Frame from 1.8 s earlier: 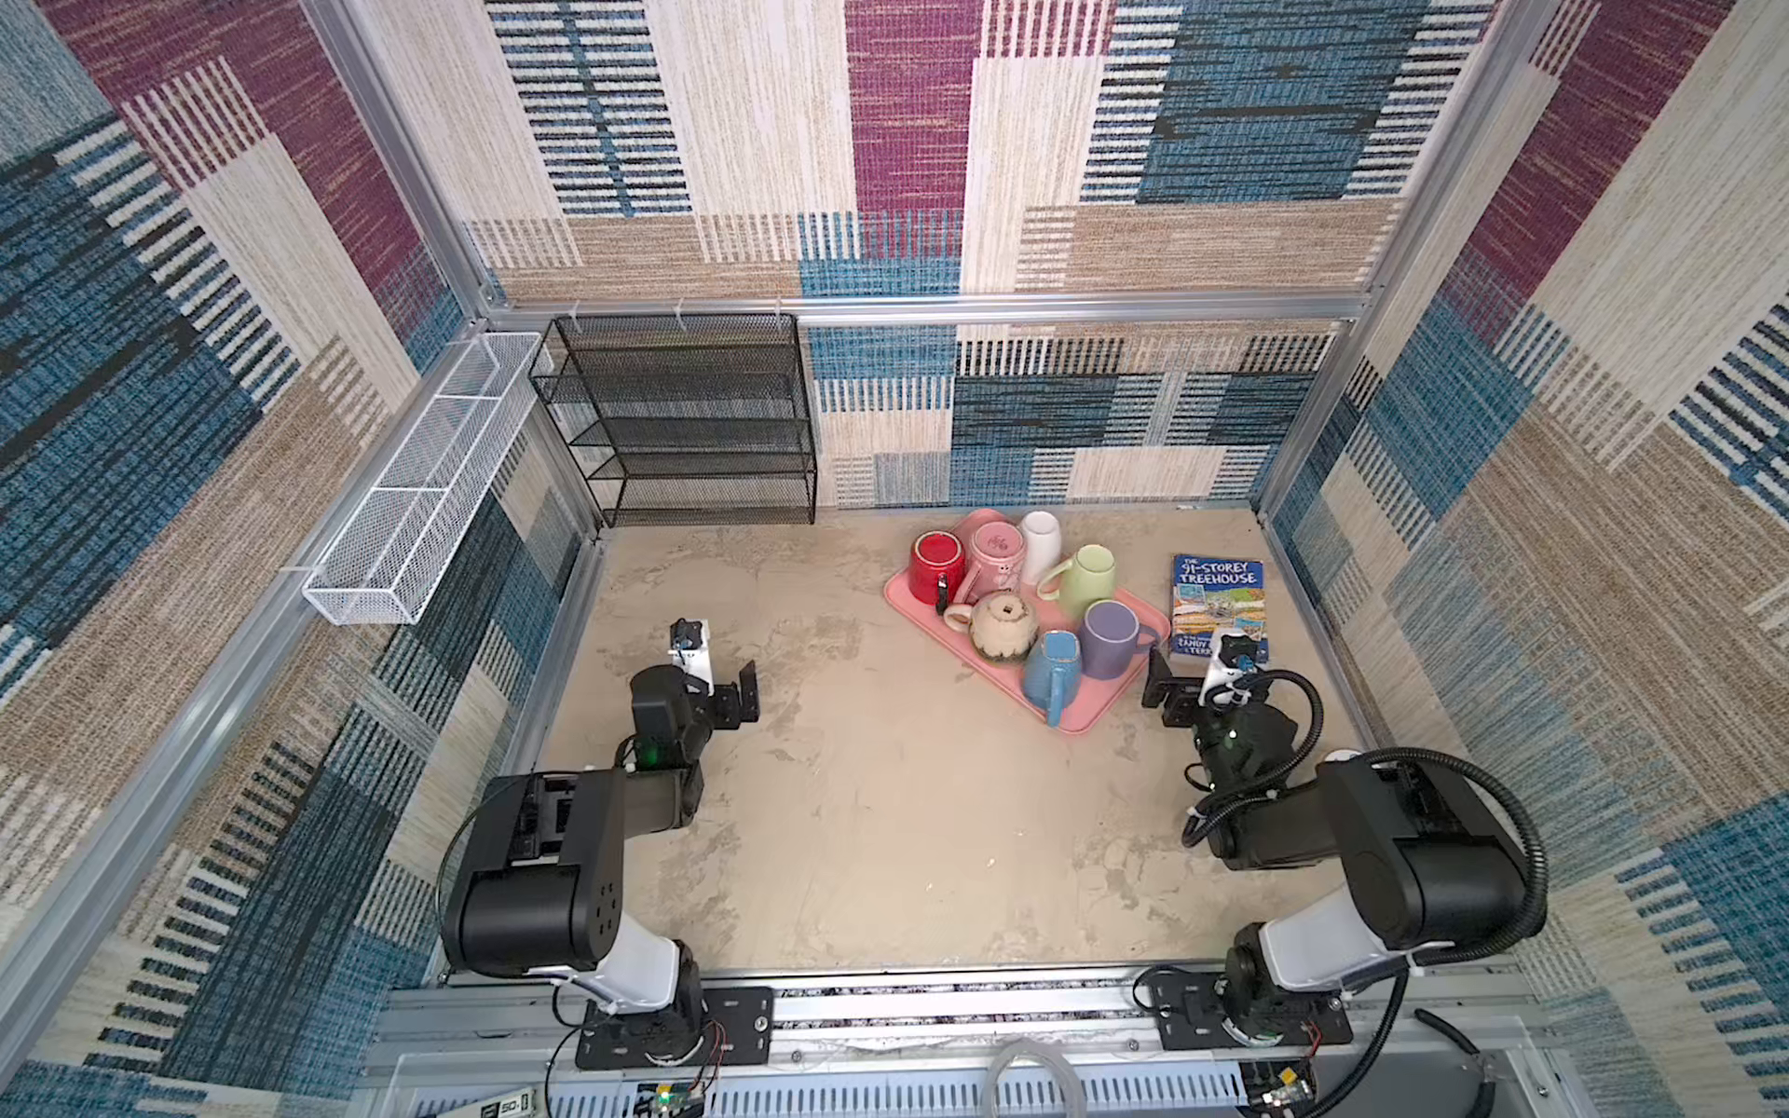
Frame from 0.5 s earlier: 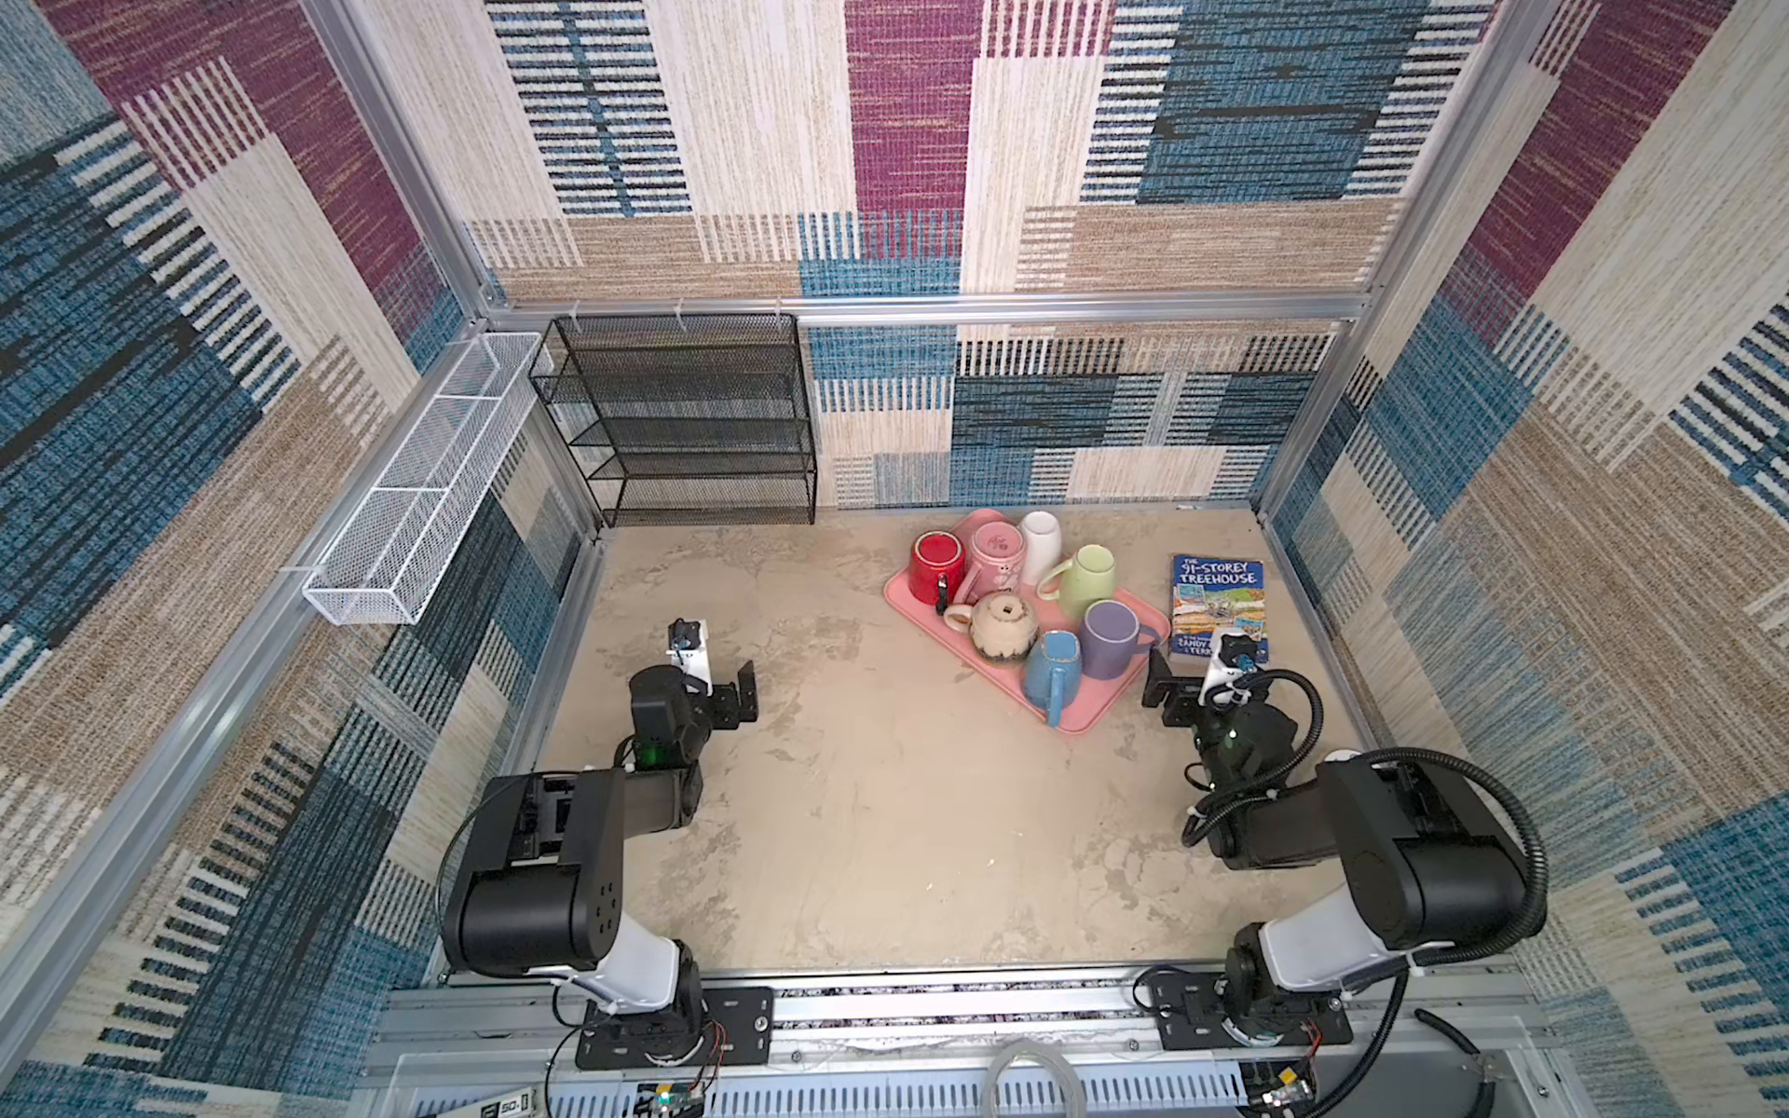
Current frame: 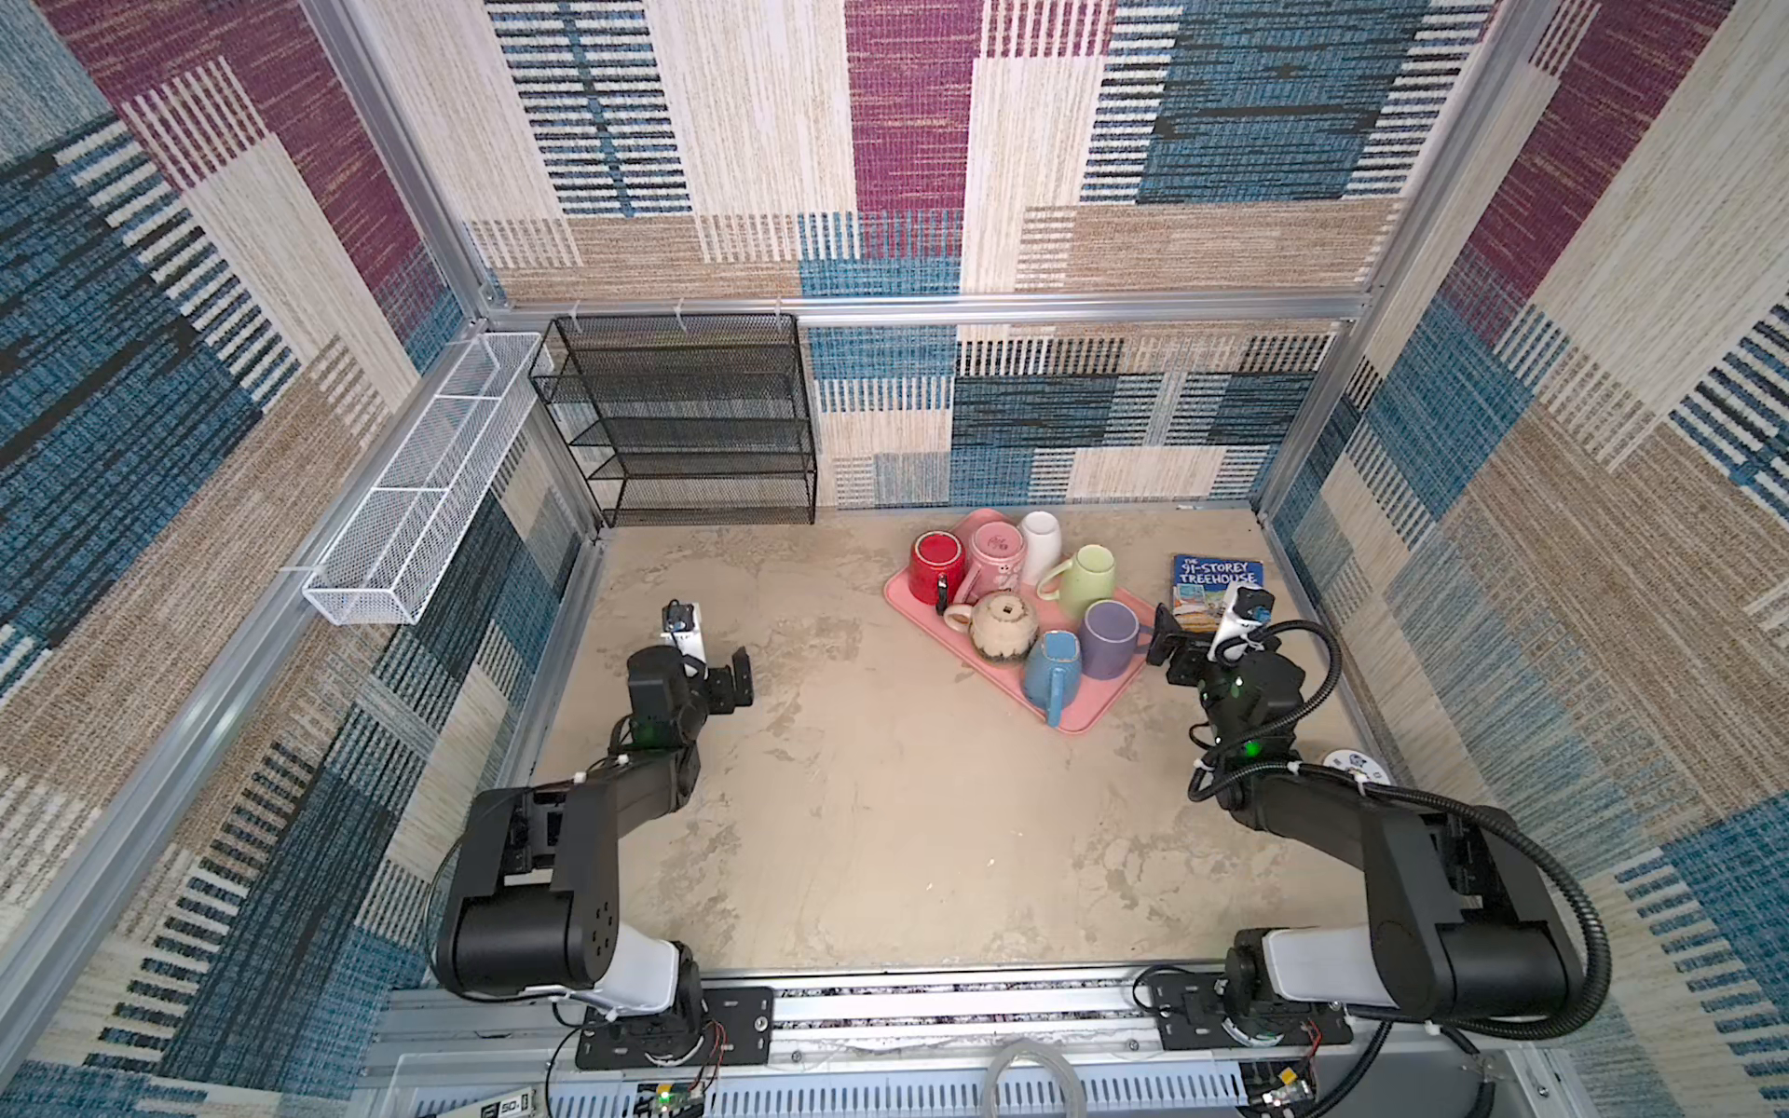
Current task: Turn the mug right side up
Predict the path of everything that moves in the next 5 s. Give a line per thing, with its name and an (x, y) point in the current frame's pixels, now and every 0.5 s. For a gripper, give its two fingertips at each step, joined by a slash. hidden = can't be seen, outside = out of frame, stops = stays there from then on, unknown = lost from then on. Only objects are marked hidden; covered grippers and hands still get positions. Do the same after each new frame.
pink tray: (1029, 615) (1029, 615) (1029, 615) (1029, 615) (1029, 615) (1030, 620) (1031, 626) (1032, 637) (1024, 655) (1007, 670) (995, 679)
pink patterned mug: (995, 559) (995, 559) (995, 559) (995, 559) (995, 559) (997, 562) (1000, 566) (997, 577) (985, 599) (966, 620) (953, 632)
white mug: (1037, 548) (1037, 548) (1037, 548) (1037, 548) (1037, 548) (1041, 553) (1046, 559) (1044, 568) (1029, 582) (1006, 595) (988, 603)
red mug: (936, 567) (936, 567) (936, 567) (936, 567) (936, 567) (939, 568) (943, 570) (940, 582) (925, 611) (905, 639) (891, 655)
light green mug: (1084, 579) (1084, 579) (1084, 579) (1084, 579) (1084, 579) (1086, 585) (1087, 592) (1085, 602) (1074, 615) (1056, 623) (1042, 627)
purple mug: (1110, 637) (1110, 637) (1110, 637) (1110, 637) (1110, 637) (1109, 643) (1108, 650) (1110, 659) (1110, 668) (1100, 672) (1090, 674)
blue mug: (1051, 671) (1051, 671) (1051, 671) (1051, 671) (1051, 671) (1049, 675) (1047, 679) (1049, 691) (1056, 709) (1057, 724) (1052, 731)
round beige mug: (1001, 626) (1001, 626) (1001, 626) (1001, 626) (1001, 626) (999, 629) (996, 633) (998, 645) (998, 667) (990, 688) (982, 701)
robot's left gripper: (674, 654)/(742, 651) (715, 587)/(767, 589) (833, 575)/(866, 581) (869, 597)/(890, 599) (878, 588)/(897, 587) (886, 607)/(904, 605) (893, 609)/(898, 608) (893, 610)/(897, 609) (876, 650)/(880, 649) (856, 683)/(859, 682) (829, 720)/(832, 719)
robot's right gripper: (1162, 607)/(1233, 616) (1177, 572)/(1233, 593) (1158, 553)/(1192, 568) (1152, 564)/(1176, 575) (1155, 562)/(1178, 573) (1161, 559)/(1183, 570) (1163, 554)/(1185, 564) (1162, 558)/(1184, 568) (1156, 584)/(1178, 594) (1152, 634)/(1174, 645) (1151, 665)/(1163, 672)

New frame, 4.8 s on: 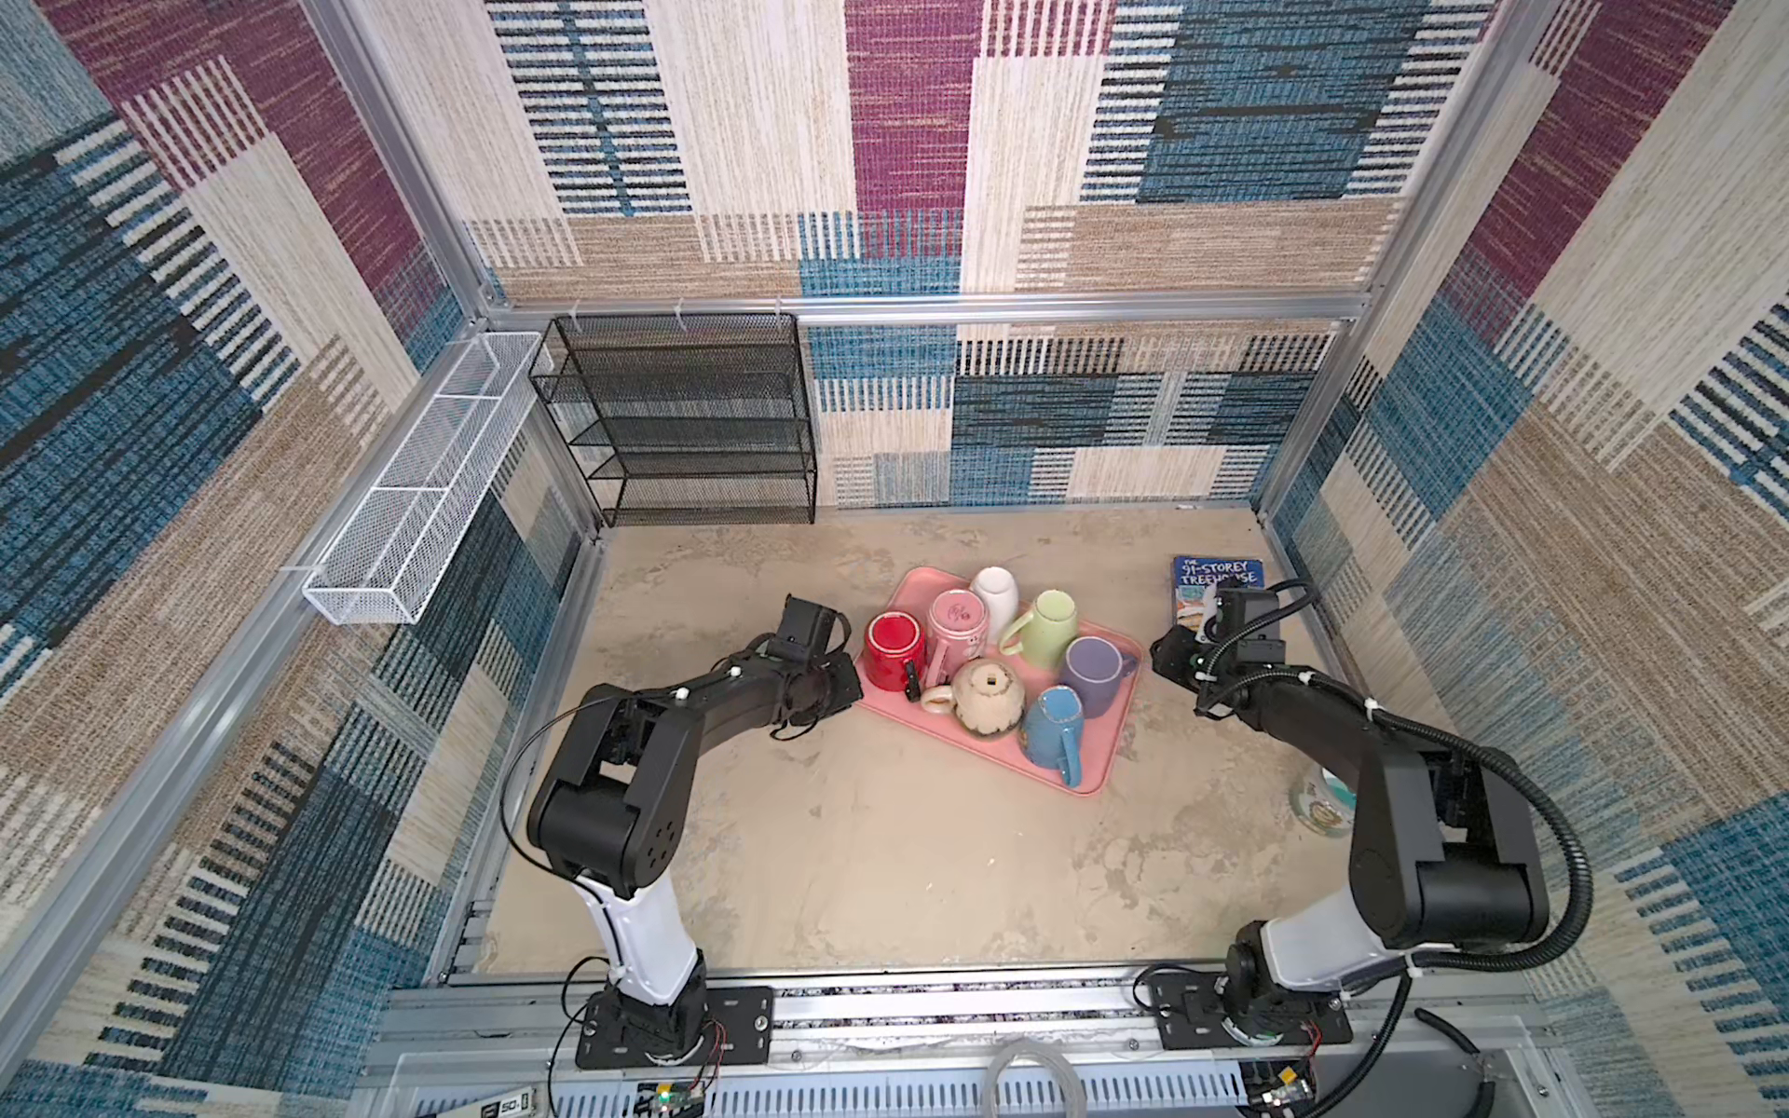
pink tray: (998, 676) (991, 681) (985, 686) (978, 690) (976, 688) (976, 688) (976, 693) (963, 714) (950, 735) (953, 755) (952, 757)
pink patterned mug: (956, 629) (949, 635) (943, 642) (936, 648) (936, 646) (936, 646) (934, 657) (916, 686) (897, 716) (897, 732) (898, 732)
white mug: (992, 601) (984, 606) (976, 610) (967, 615) (967, 613) (967, 613) (959, 620) (936, 643) (914, 665) (917, 682) (917, 682)
red mug: (894, 651) (888, 659) (881, 666) (875, 674) (875, 672) (875, 672) (872, 688) (857, 724) (841, 760) (839, 777) (840, 777)
light green mug: (1045, 626) (1039, 629) (1032, 632) (1026, 634) (1024, 632) (1023, 632) (1017, 634) (998, 651) (978, 668) (981, 685) (981, 688)
purple mug: (1093, 674) (1087, 675) (1082, 677) (1076, 679) (1074, 675) (1073, 674) (1071, 674) (1052, 688) (1034, 702) (1037, 721) (1032, 727)
blue mug: (1054, 729) (1050, 733) (1046, 737) (1043, 741) (1043, 737) (1043, 735) (1048, 738) (1040, 756) (1032, 774) (1034, 797) (1034, 797)
round beige mug: (984, 699) (980, 703) (976, 708) (973, 713) (973, 711) (973, 708) (976, 718) (964, 743) (953, 769) (956, 788) (956, 788)
robot's left gripper: (843, 699)/(846, 698) (816, 751)/(818, 750) (804, 770)/(807, 768) (811, 727)/(828, 720) (825, 703)/(837, 699) (830, 698)/(838, 695) (826, 719)/(833, 717) (811, 761)/(817, 759) (802, 804)/(807, 802) (800, 821)/(804, 819) (797, 821)/(805, 818)
robot's right gripper: (1153, 648)/(1175, 659) (1131, 674)/(1145, 682) (1115, 679)/(1130, 685) (1112, 675)/(1120, 678) (1113, 673)/(1117, 675) (1113, 670)/(1117, 671) (1107, 666)/(1110, 667) (1081, 670)/(1084, 670) (1067, 685)/(1070, 686) (1072, 703)/(1074, 703) (1060, 703)/(1078, 705)

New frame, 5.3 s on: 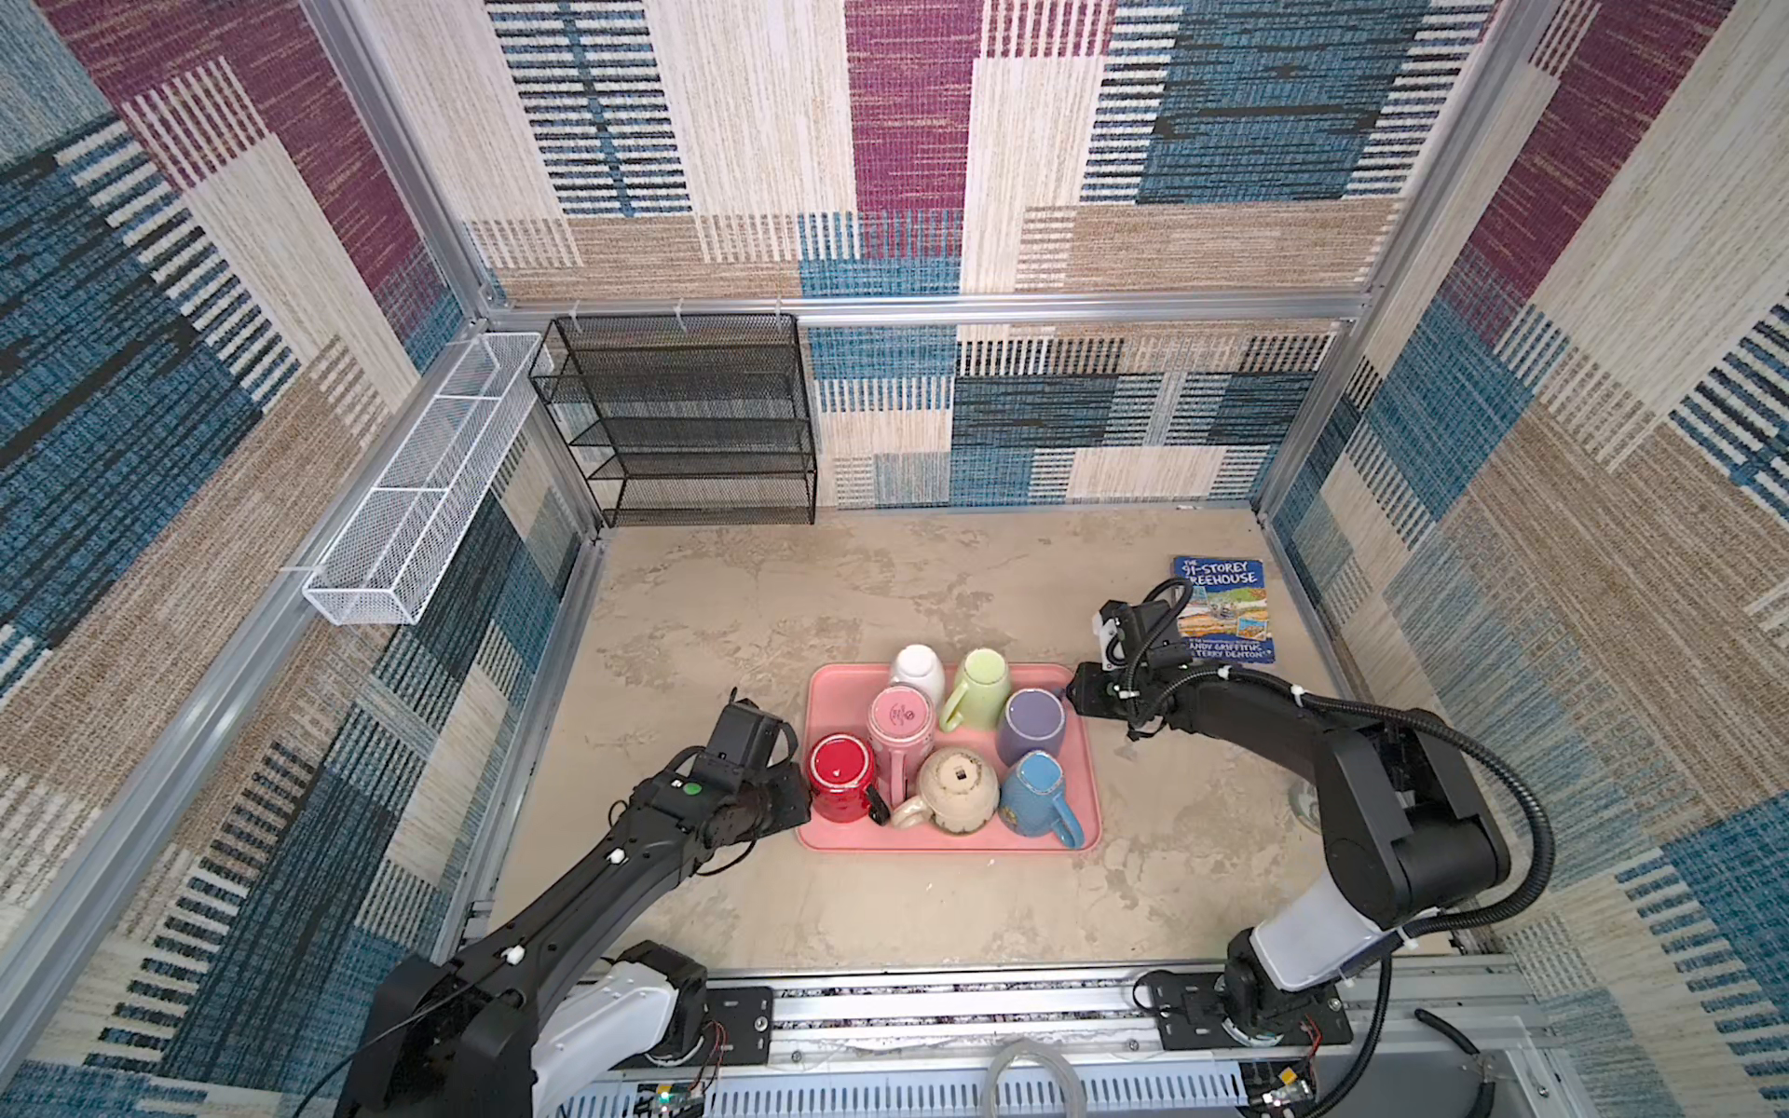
robot's left gripper: (784, 807)/(811, 797) (769, 774)/(818, 762) (779, 752)/(824, 752) (837, 781)/(872, 789) (875, 773)/(912, 779) (882, 767)/(913, 770) (887, 771)/(911, 774) (890, 771)/(910, 774) (894, 770)/(908, 772) stops
robot's right gripper: (1068, 693)/(1091, 695) (1084, 656)/(1115, 659) (1063, 674)/(1092, 673) (1072, 685)/(1100, 685) stops

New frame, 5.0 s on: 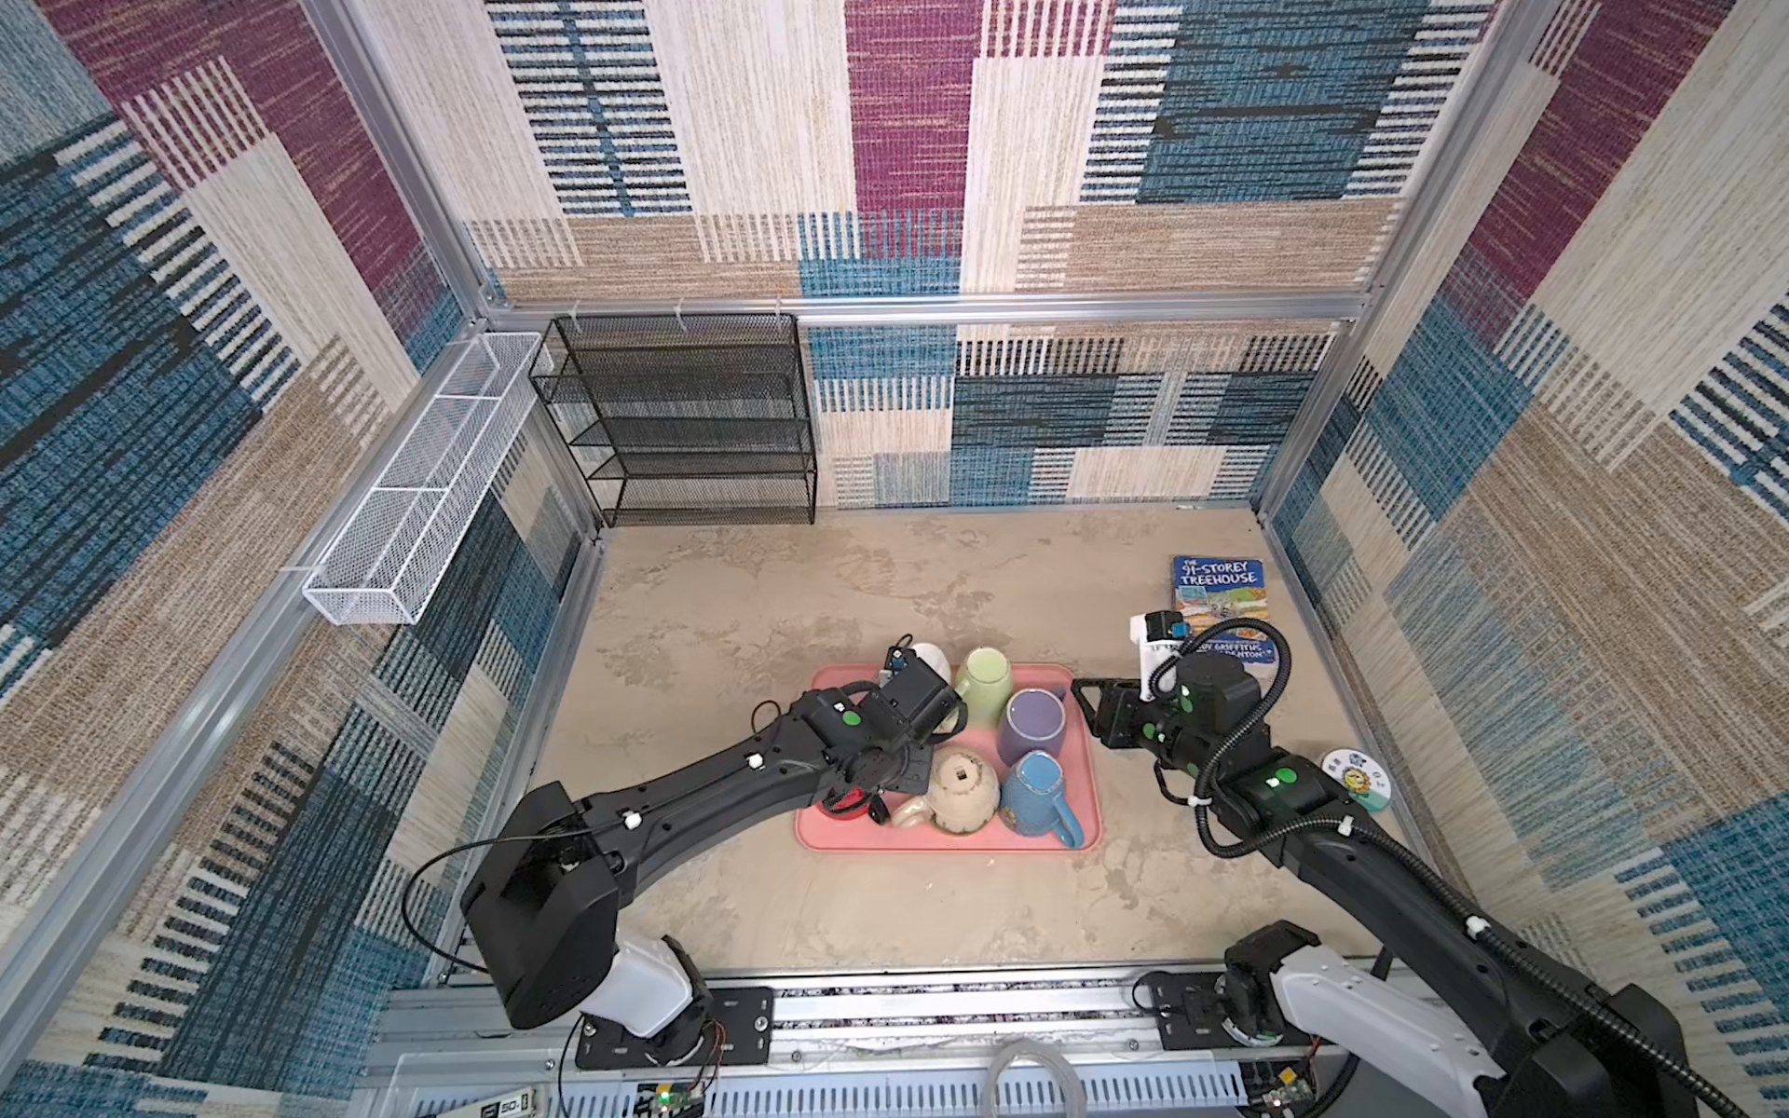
pink patterned mug: (911, 713) (916, 700) (920, 674) (931, 615) (952, 570) (963, 542) (963, 533) (962, 527) (960, 525) (955, 536) (958, 544)
robot's left gripper: (891, 756)/(905, 759) (893, 752)/(907, 756) (896, 721)/(910, 723) (920, 661)/(930, 661) (954, 620)/(961, 620) (966, 591)/(971, 590) (971, 586)/(976, 586) (974, 579)/(978, 579) (969, 575)/(972, 577) (966, 586)/(969, 587) (964, 620)/(970, 623)
robot's right gripper: (1072, 686)/(1100, 686) (1063, 685)/(1089, 683) (1052, 695)/(1075, 687) (1025, 722)/(1034, 706) (1012, 681)/(1010, 664) (992, 632)/(989, 620) (981, 607)/(978, 597) (976, 590)/(971, 584) (972, 584)/(970, 583) (971, 593)/(969, 592) (977, 605)/(975, 603)

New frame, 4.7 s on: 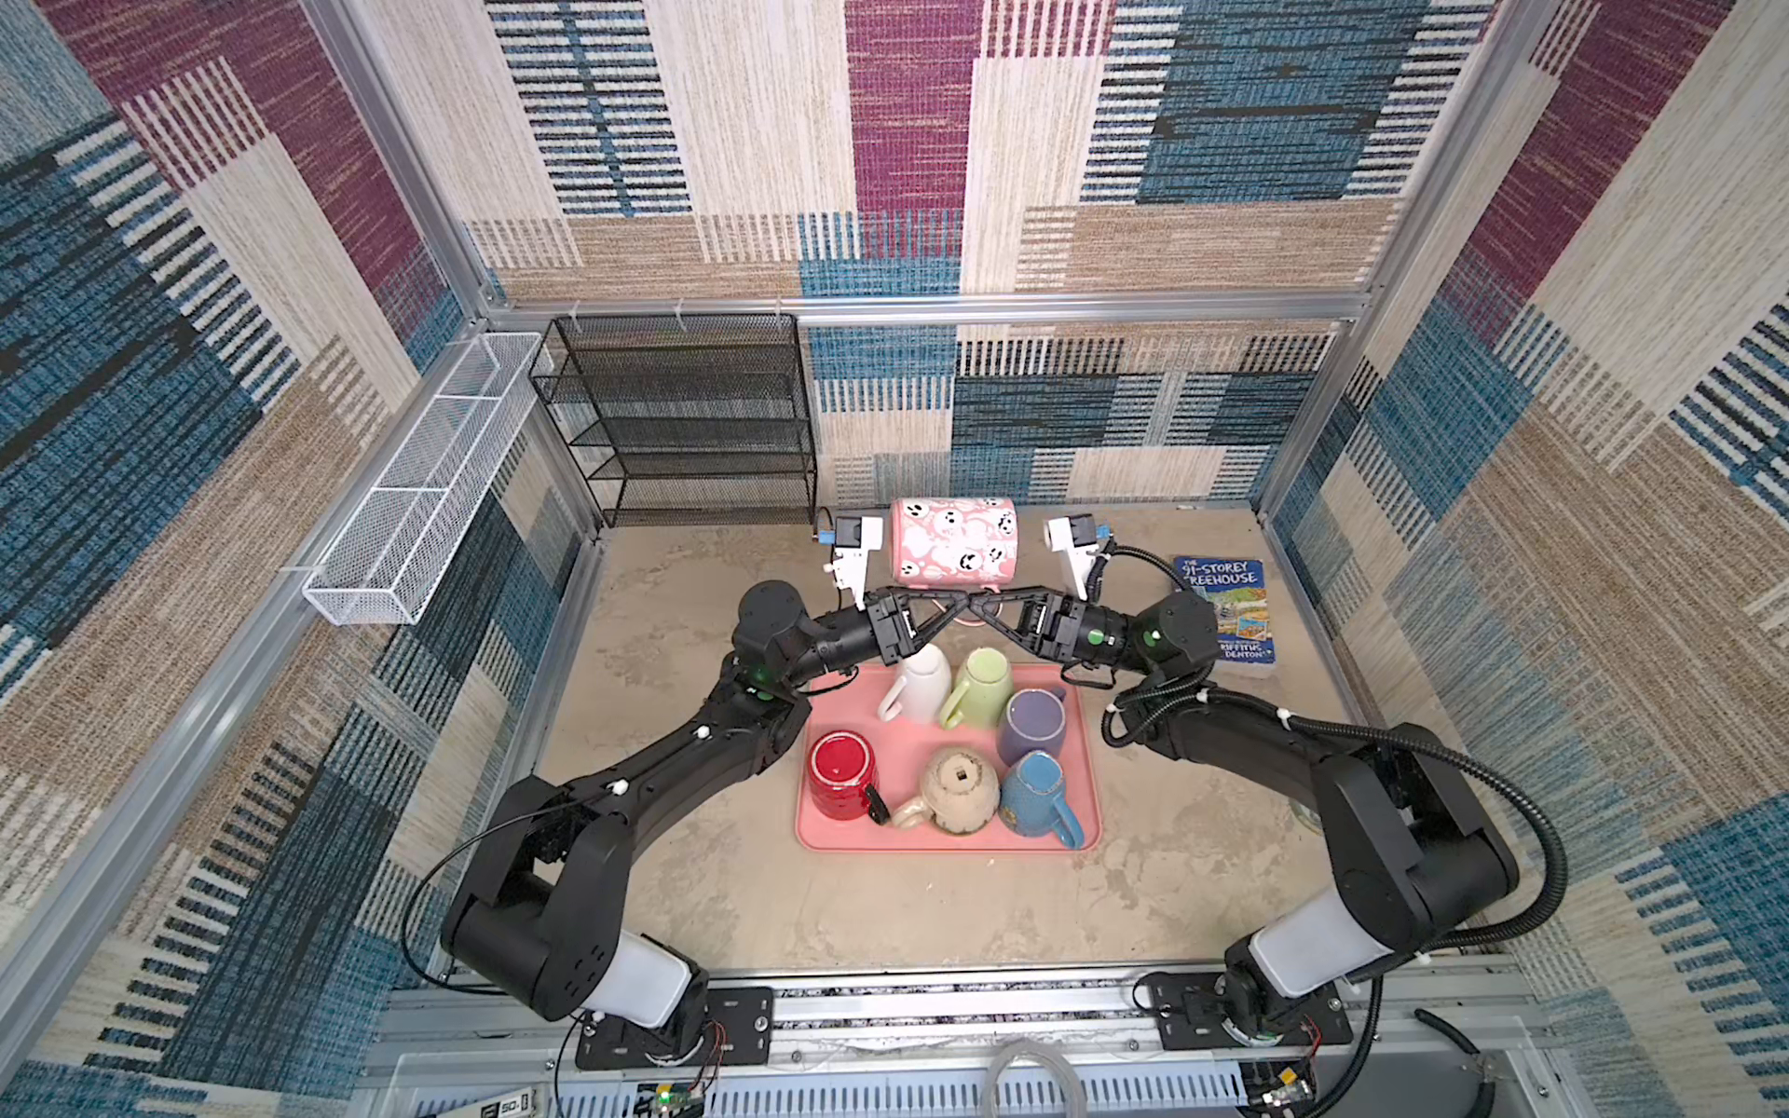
pink patterned mug: (953, 542) (962, 546) (992, 546) (1051, 547) (1088, 567) (1102, 576) stops
robot's left gripper: (964, 598)/(969, 601) (958, 625)/(968, 633) (909, 650)/(941, 662) (843, 688)/(900, 691) (788, 717)/(859, 717) (777, 722)/(851, 723) (775, 721)/(849, 725) (773, 722)/(846, 725) (774, 723)/(846, 725) (782, 725)/(850, 727) (800, 723)/(853, 730)
robot's right gripper: (973, 601)/(970, 599) (979, 605)/(978, 603) (1001, 603)/(1003, 602) (1056, 597)/(1064, 599) (1093, 610)/(1104, 612) (1113, 615)/(1125, 617) (1122, 622)/(1134, 623) (1121, 616)/(1134, 617) (1110, 621)/(1139, 622) (1110, 593)/(1156, 596) (1068, 603)/(1110, 603)

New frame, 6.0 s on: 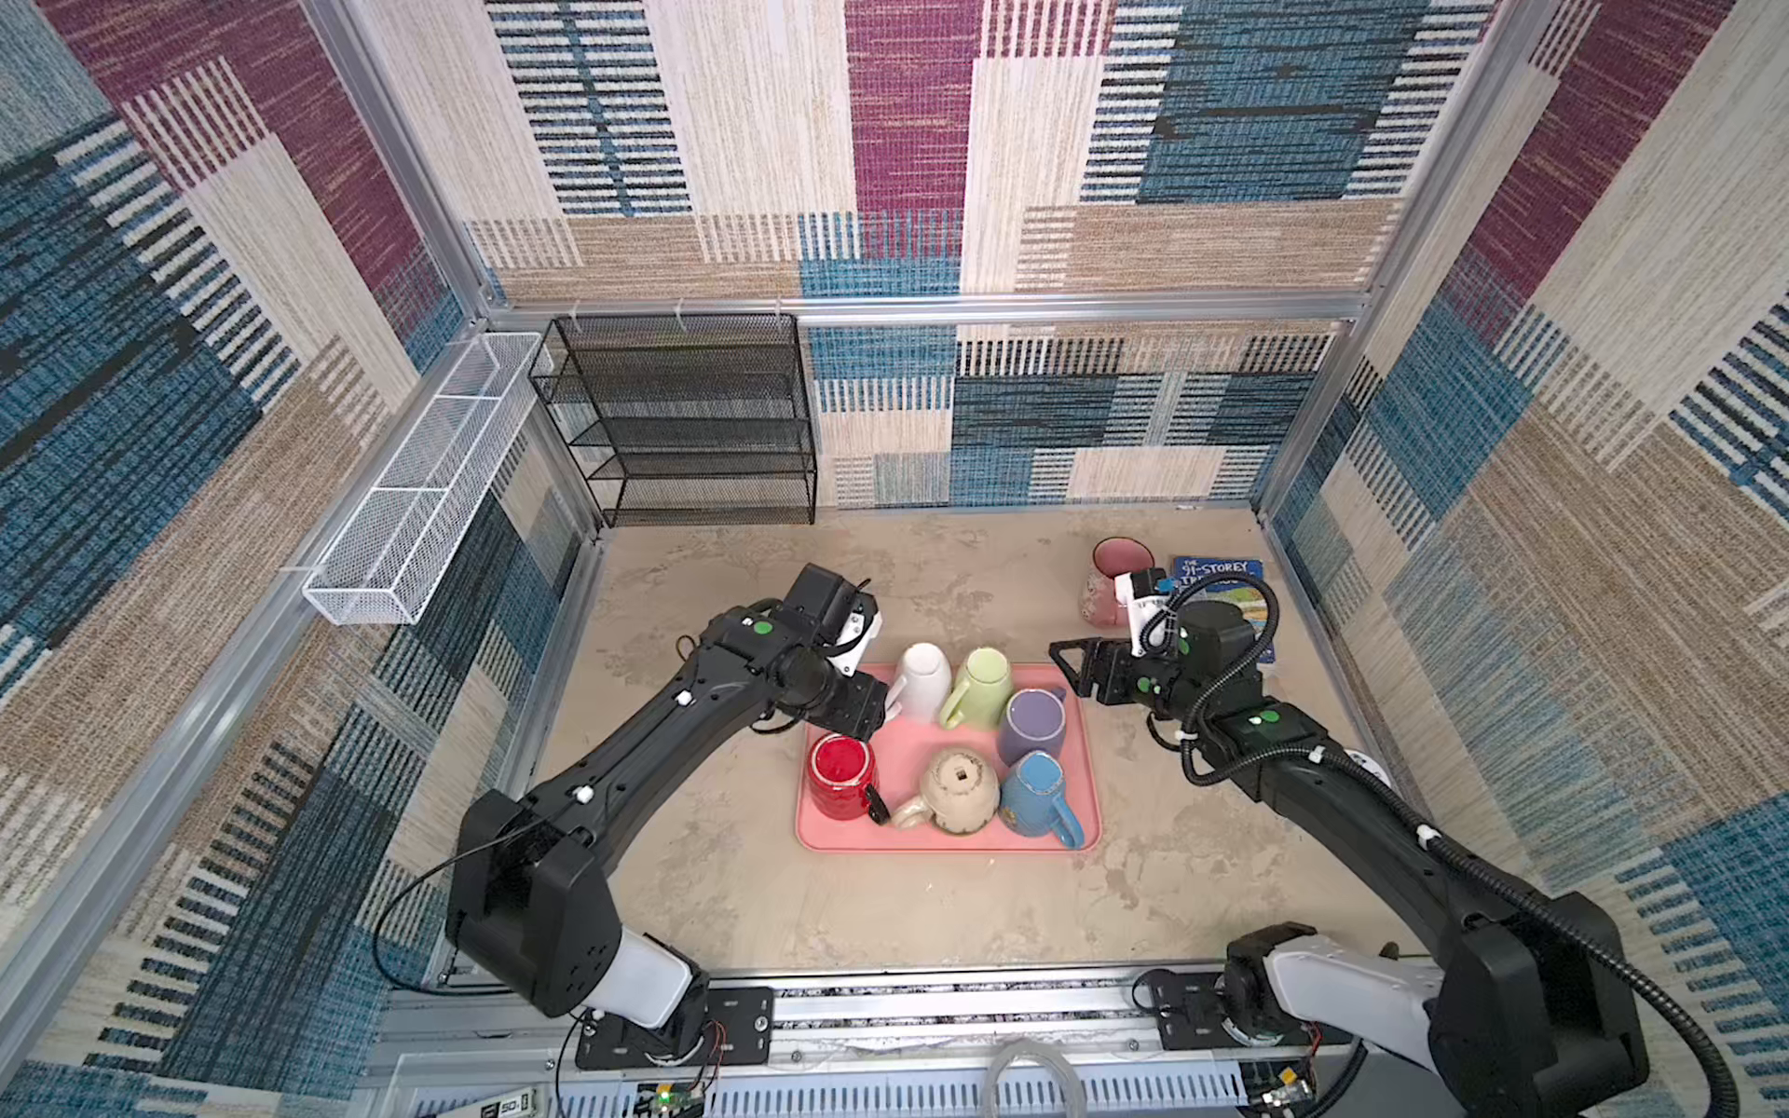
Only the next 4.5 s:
white mug: (920, 682) (920, 682) (920, 682) (921, 682) (922, 682) (922, 682) (920, 674) (916, 660) (915, 647) (917, 629)
robot's left gripper: (834, 706)/(881, 722) (872, 682)/(901, 698) (882, 688)/(905, 703) (891, 694)/(906, 705) (893, 696)/(903, 704) (891, 695)/(899, 702) (886, 689)/(894, 695) (883, 678)/(891, 684) (882, 679)/(892, 683) (902, 663)/(910, 666)
robot's right gripper: (1052, 648)/(1091, 647) (1056, 662)/(1086, 658) (1056, 661)/(1083, 657) (1056, 662)/(1083, 658) (1056, 662)/(1082, 659) (1056, 662)/(1082, 659) (1057, 662)/(1082, 658) (1054, 664)/(1078, 658) (1041, 688)/(1063, 674) (1028, 707)/(1034, 691)

